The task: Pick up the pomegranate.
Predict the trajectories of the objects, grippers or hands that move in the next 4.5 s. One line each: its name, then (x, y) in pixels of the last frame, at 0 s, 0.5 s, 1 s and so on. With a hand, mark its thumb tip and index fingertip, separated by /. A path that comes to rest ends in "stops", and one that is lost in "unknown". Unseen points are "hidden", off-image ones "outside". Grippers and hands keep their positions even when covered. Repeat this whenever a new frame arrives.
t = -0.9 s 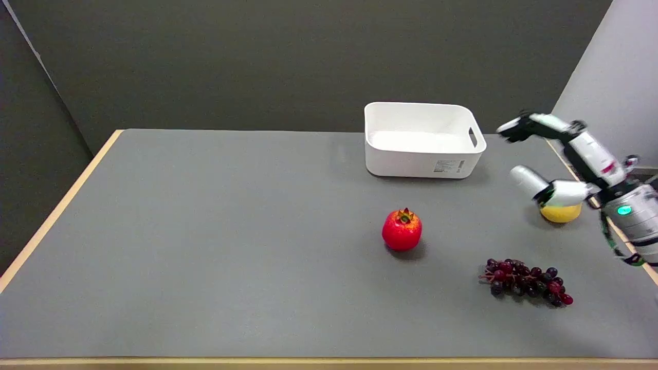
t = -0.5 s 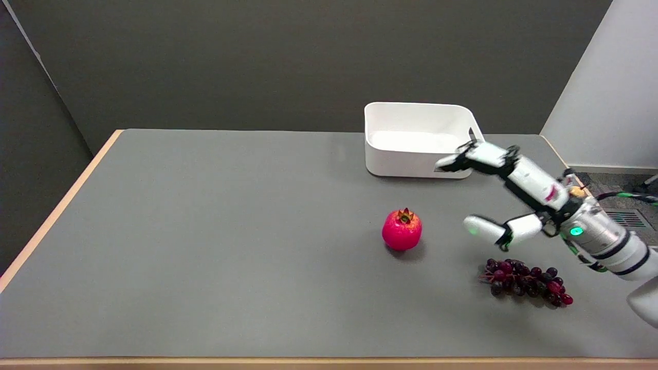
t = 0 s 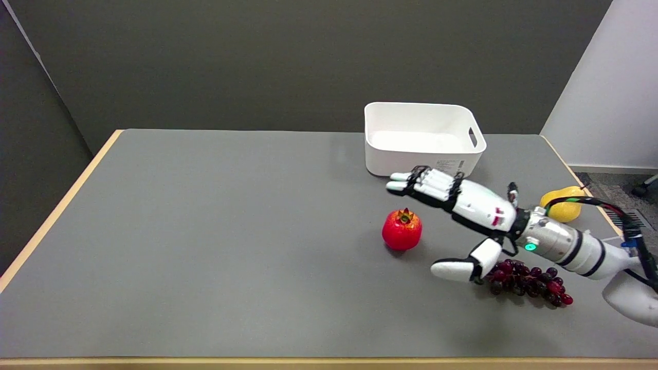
red pomegranate: (402, 230) (402, 230) (402, 230) (402, 230) (402, 230) (402, 230) (402, 230) (403, 230) (407, 214) (411, 190)
white five-fingered robot hand: (433, 269)/(389, 188) (406, 265)/(365, 196) (394, 252)/(359, 190) (400, 253)/(366, 197) (404, 254)/(372, 201) (404, 252)/(374, 204) (404, 250)/(376, 207) (403, 252)/(382, 209) (404, 241)/(393, 194) (406, 218)/(399, 170)

